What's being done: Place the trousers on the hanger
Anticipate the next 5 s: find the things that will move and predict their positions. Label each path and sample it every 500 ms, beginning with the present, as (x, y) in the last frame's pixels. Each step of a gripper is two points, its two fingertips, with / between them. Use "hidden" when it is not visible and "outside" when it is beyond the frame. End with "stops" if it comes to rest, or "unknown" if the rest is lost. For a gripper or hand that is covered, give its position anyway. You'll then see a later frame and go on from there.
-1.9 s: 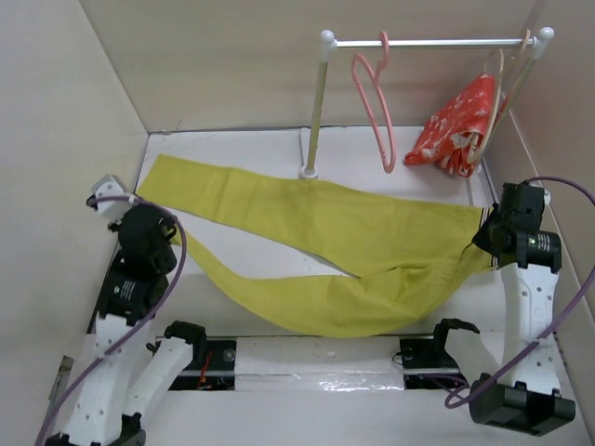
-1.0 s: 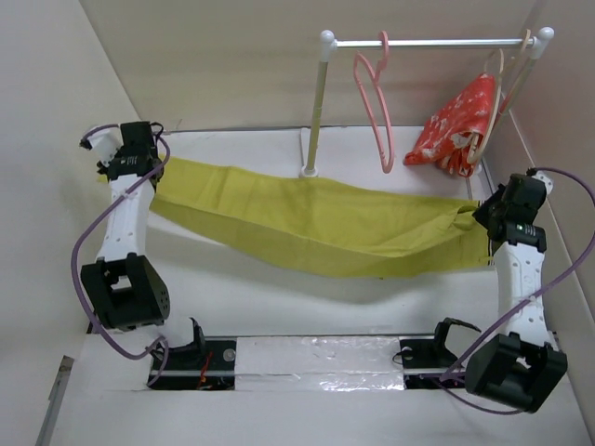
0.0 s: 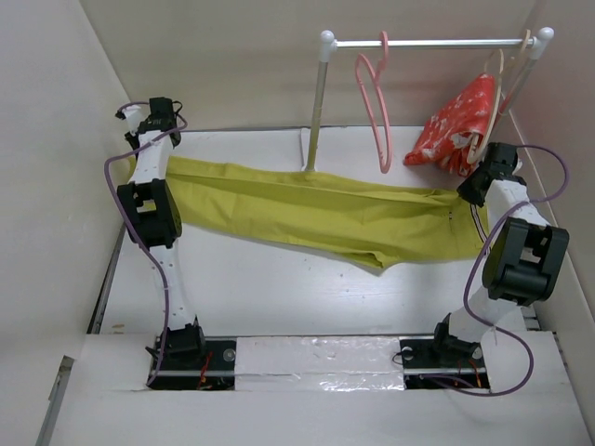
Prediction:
yellow-green trousers: (325, 212) (325, 212) (325, 212) (325, 212) (325, 211) (322, 217) (311, 233) (305, 242) (305, 242) (296, 242) (288, 234)
robot's left gripper: (138, 164)/(139, 163) (132, 159)/(149, 147) (143, 204)/(161, 190) (155, 222)/(173, 207) (165, 214)/(181, 202) (169, 215)/(171, 214) (145, 236)/(148, 233) (181, 210)/(198, 200) (281, 231)/(285, 231) (286, 254)/(288, 254) (281, 275)/(283, 275)
robot's right gripper: (465, 195)/(465, 195) (460, 179)/(474, 197) (455, 199)/(455, 199) (433, 236)/(446, 251) (436, 247)/(442, 258) (447, 245)/(447, 245) (446, 246)/(448, 247) (446, 246)/(462, 269) (470, 253)/(479, 280) (482, 248)/(482, 248) (380, 235)/(380, 235)

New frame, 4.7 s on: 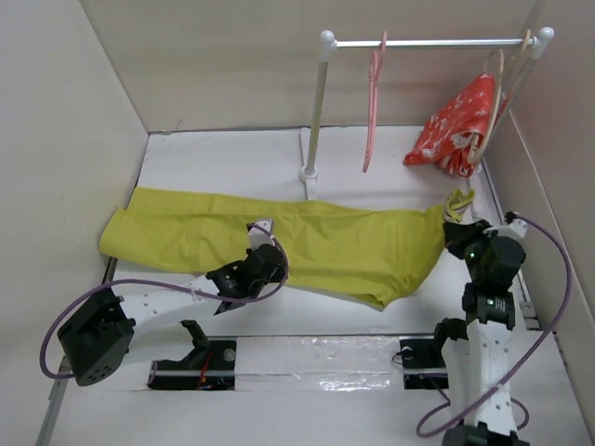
yellow-green trousers: (290, 242) (287, 229) (284, 217) (300, 224) (306, 238) (281, 258) (270, 268) stops
robot's left gripper: (283, 262)/(285, 262) (282, 278)/(284, 278) (304, 281)/(306, 280) (367, 285)/(371, 285) (291, 231)/(299, 230) (184, 205)/(187, 204) (209, 230)/(219, 226) (262, 236)/(283, 233) (281, 232)/(300, 233) (293, 237)/(295, 237) (281, 226)/(283, 226)
robot's right gripper: (446, 223)/(446, 223) (354, 232)/(354, 232) (363, 151)/(363, 151) (392, 138)/(392, 138) (366, 140)/(366, 140) (181, 221)/(199, 213) (256, 230)/(258, 229) (347, 246)/(358, 245) (357, 286)/(366, 286) (364, 297)/(365, 297) (365, 292)/(365, 292)

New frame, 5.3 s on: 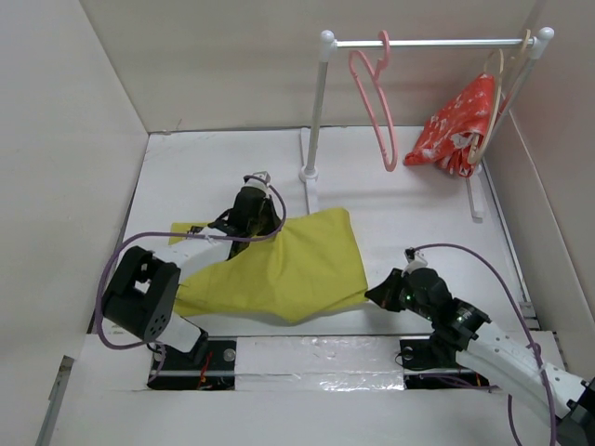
pink plastic hanger: (376, 100) (377, 100) (379, 99) (380, 98) (380, 98) (380, 99) (378, 98) (379, 113) (381, 139) (376, 184) (372, 207)
robot's left gripper: (278, 221)/(280, 221) (280, 220)/(290, 219) (285, 224)/(287, 224) (269, 258)/(273, 257) (279, 231)/(281, 231) (290, 224)/(293, 224) (286, 224)/(291, 225) (285, 224)/(291, 225) (287, 227)/(300, 230) (329, 197)/(350, 201) (364, 192)/(391, 197)
robot's right gripper: (365, 296)/(365, 296) (364, 293)/(374, 296) (362, 273)/(365, 274) (368, 275)/(368, 275) (386, 212)/(386, 212) (406, 107)/(442, 105) (399, 132)/(417, 130) (398, 126)/(398, 126) (405, 149)/(405, 149) (387, 233)/(387, 233) (380, 246)/(380, 246)

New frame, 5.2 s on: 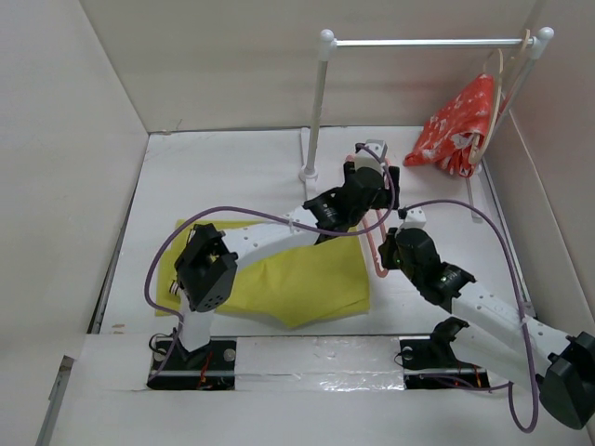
yellow-green trousers: (270, 269) (270, 269) (270, 269) (270, 269) (270, 269) (270, 269) (292, 267) (308, 263) (318, 260) (324, 261) (323, 263)
pink plastic hanger: (371, 208) (379, 208) (366, 226) (370, 264) (361, 258) (354, 256) (338, 259) (321, 262) (312, 263) (311, 260) (317, 251)
robot's left gripper: (371, 185)/(398, 189) (380, 184)/(383, 185) (356, 204)/(359, 204) (348, 246)/(351, 245) (336, 244)/(339, 243) (330, 243)/(332, 242) (315, 245)/(318, 244) (293, 250)/(296, 249) (286, 251)/(289, 251) (292, 245)/(296, 245) (306, 228)/(310, 228)
robot's right gripper: (381, 247)/(381, 247) (383, 247)/(383, 247) (377, 247)/(397, 247) (374, 253)/(374, 253) (360, 265)/(372, 265) (355, 265)/(355, 265) (381, 250)/(381, 250) (406, 243)/(406, 243) (412, 241)/(412, 241) (414, 241)/(419, 244) (396, 223)/(404, 221)

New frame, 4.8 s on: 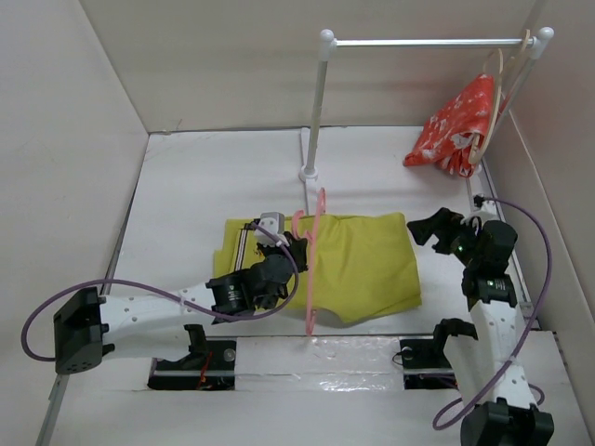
yellow-green trousers: (319, 266) (329, 260) (339, 254) (347, 243) (353, 225) (360, 199) (372, 167) (381, 156) (378, 152) (377, 163) (383, 174)
pink plastic hanger: (311, 256) (326, 242) (341, 227) (352, 207) (360, 186) (370, 154) (381, 114) (387, 98) (386, 101) (394, 107) (397, 114)
robot's left gripper: (302, 238)/(305, 238) (314, 212)/(318, 212) (333, 197)/(336, 197) (343, 186)/(347, 186) (343, 135)/(384, 141) (280, 153)/(320, 159) (294, 195)/(331, 203) (292, 207)/(327, 214) (288, 211)/(322, 218) (283, 211)/(318, 216) (252, 223)/(283, 224)
robot's right gripper: (408, 223)/(429, 228) (362, 245)/(368, 241) (316, 260)/(327, 256) (319, 240)/(320, 240) (328, 213)/(328, 214) (340, 150)/(340, 152) (350, 109)/(351, 112) (364, 105)/(365, 108) (363, 111)/(364, 120) (383, 117)/(389, 130) (413, 200)/(428, 189)

